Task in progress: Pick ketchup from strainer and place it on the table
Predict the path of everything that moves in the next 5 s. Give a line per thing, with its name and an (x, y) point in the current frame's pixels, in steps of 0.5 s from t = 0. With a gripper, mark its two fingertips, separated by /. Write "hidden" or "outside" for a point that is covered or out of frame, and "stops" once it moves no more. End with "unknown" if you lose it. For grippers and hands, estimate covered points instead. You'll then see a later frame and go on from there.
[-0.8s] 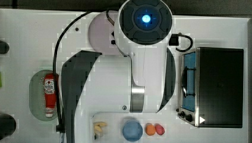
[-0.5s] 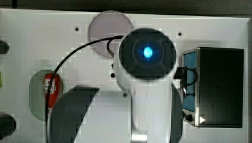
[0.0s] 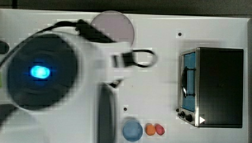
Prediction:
red ketchup bottle: hidden (51, 93) (51, 93) (51, 93) (52, 93) (52, 92) (46, 89) (43, 81) (55, 67) (106, 49) hidden
gripper: (109, 75)/(84, 58) (53, 88)/(29, 84) (39, 97)/(18, 98) (46, 93)/(27, 94) (60, 96)/(43, 96) (55, 93)/(43, 93) (54, 93)/(42, 92) (35, 89)/(20, 86) (58, 72)/(43, 69) (122, 57)/(110, 51) (152, 64)/(140, 57)

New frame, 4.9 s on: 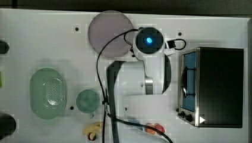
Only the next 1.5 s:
gripper: (151, 63)/(139, 56) (142, 81)/(131, 76) (136, 85)/(124, 80) (141, 81)/(125, 74)

